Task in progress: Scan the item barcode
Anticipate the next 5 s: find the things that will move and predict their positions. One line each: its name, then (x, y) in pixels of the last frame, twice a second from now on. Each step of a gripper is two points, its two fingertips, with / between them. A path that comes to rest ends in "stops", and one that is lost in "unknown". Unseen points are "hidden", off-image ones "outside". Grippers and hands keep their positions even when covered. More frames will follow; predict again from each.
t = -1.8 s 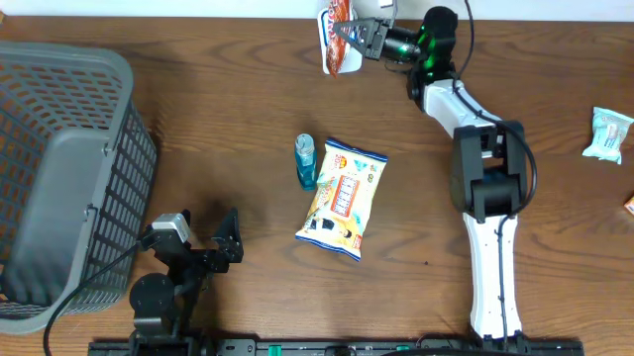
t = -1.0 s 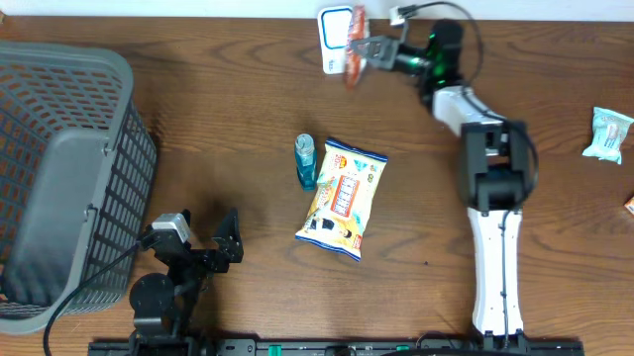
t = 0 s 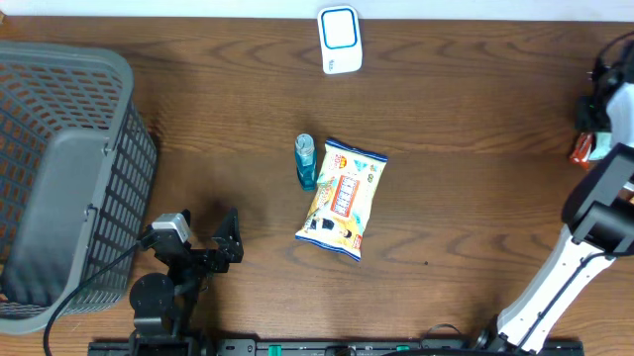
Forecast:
teal mouthwash bottle: (306, 162) (306, 162) (306, 162) (306, 162) (306, 162) (306, 162) (306, 162) (306, 162) (300, 164) (295, 164) (293, 163)
robot's right gripper: (598, 123)/(618, 124) (553, 51)/(600, 63) (372, 69)/(410, 85) (295, 145)/(329, 116) (327, 180)/(326, 130) (351, 171)/(326, 125) (337, 168)/(303, 130) (326, 169)/(293, 138) (310, 156)/(298, 141) (306, 163)/(295, 134) (293, 168)/(286, 143)

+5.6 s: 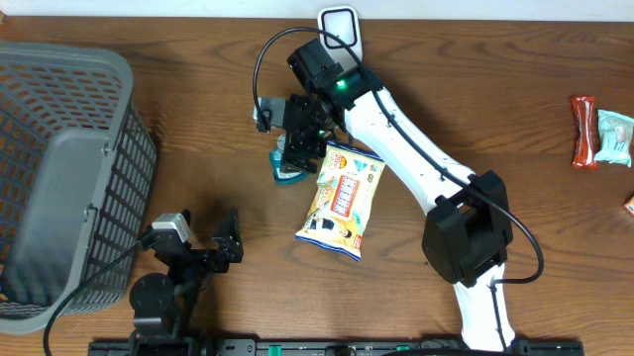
teal mouthwash bottle: (290, 159) (289, 158) (288, 156) (294, 150) (306, 141) (314, 143) (325, 145) (343, 137) (347, 137) (332, 163) (324, 172)
robot's right gripper: (282, 169)/(289, 126) (274, 169)/(281, 127) (271, 159)/(274, 141) (280, 155)/(284, 144) (293, 138)/(298, 123) (298, 144)/(304, 129) (306, 144)/(312, 130) (329, 130)/(336, 117) (332, 130)/(340, 117) (321, 151)/(328, 140) (315, 155)/(319, 146)

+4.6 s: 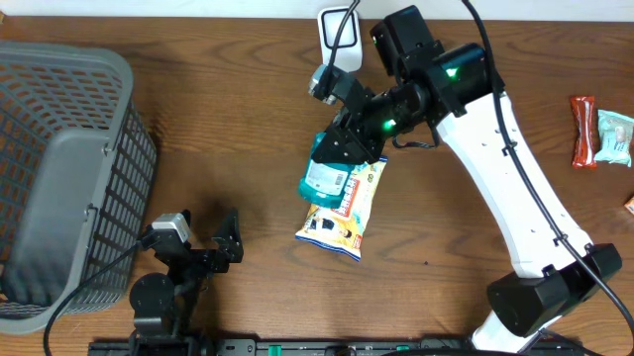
teal mouthwash bottle: (328, 169) (323, 173) (328, 166) (348, 133) (368, 115) (373, 105) (367, 101) (370, 103) stops
robot's right gripper: (316, 156)/(322, 145) (315, 156)/(319, 147) (315, 153)/(319, 143) (336, 119)/(344, 108) (353, 90)/(365, 81) (354, 78)/(366, 71) (352, 79)/(364, 74) (359, 90)/(376, 83) (362, 84)/(409, 65) (380, 108)/(432, 86) (361, 110)/(406, 93)

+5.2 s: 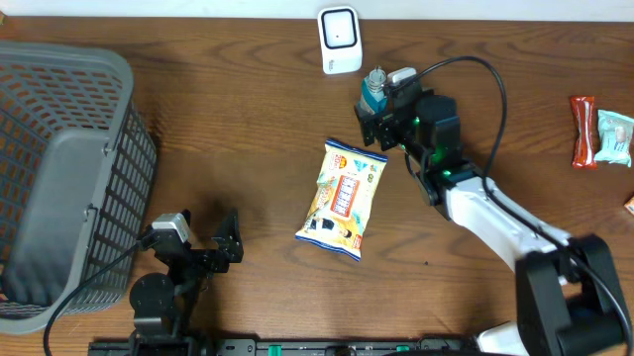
teal mouthwash bottle: (372, 102) (372, 102) (372, 102) (355, 94) (321, 80) (303, 88) (302, 89) (307, 108) (313, 129) (315, 140) (316, 147)
robot's right gripper: (356, 107)/(400, 90) (349, 87)/(392, 71) (351, 93)/(389, 79) (370, 88)/(376, 86) (371, 105)/(371, 105) (363, 127)/(373, 120) (327, 117)/(334, 113) (294, 59)/(294, 59) (299, 86)/(299, 86) (303, 122)/(319, 112) (287, 161)/(303, 127)

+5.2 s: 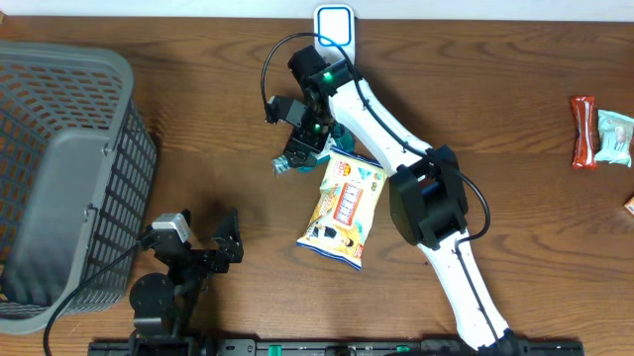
teal mouthwash bottle: (316, 150) (316, 156) (317, 162) (320, 154) (323, 145) (324, 141) (324, 143) (323, 145) (323, 147) (326, 150) (329, 150)
yellow snack bag: (344, 208) (346, 222) (348, 237) (347, 241) stops
robot's right gripper: (293, 163)/(308, 129) (310, 179)/(320, 148) (306, 177)/(319, 154) (307, 168)/(319, 150) (310, 154)/(323, 136) (307, 155)/(317, 144) (293, 150)/(320, 121) (309, 147)/(330, 126) (316, 150)/(330, 135) (316, 158)/(329, 146) (321, 162)/(335, 150)

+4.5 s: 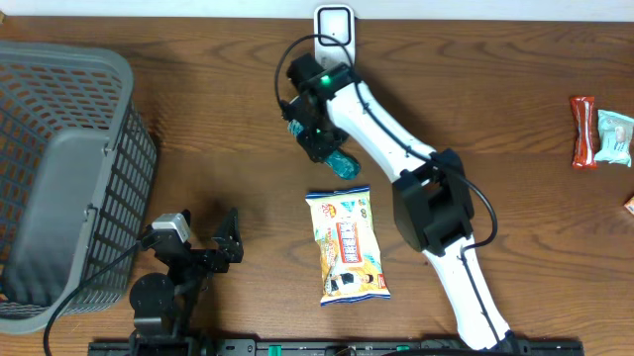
teal mouthwash bottle: (326, 150) (329, 150) (333, 147) (333, 146) (332, 150) (332, 155) (330, 159) (338, 154) (347, 148) (348, 145) (343, 139)
robot's right gripper: (316, 158)/(329, 146) (321, 162)/(335, 150) (327, 158)/(340, 147) (331, 156)/(345, 144) (321, 160)/(351, 137) (315, 152)/(347, 130) (303, 157)/(334, 132) (318, 144)/(336, 131) (327, 140)/(342, 130) (336, 140)/(346, 134) (330, 134)/(340, 129)

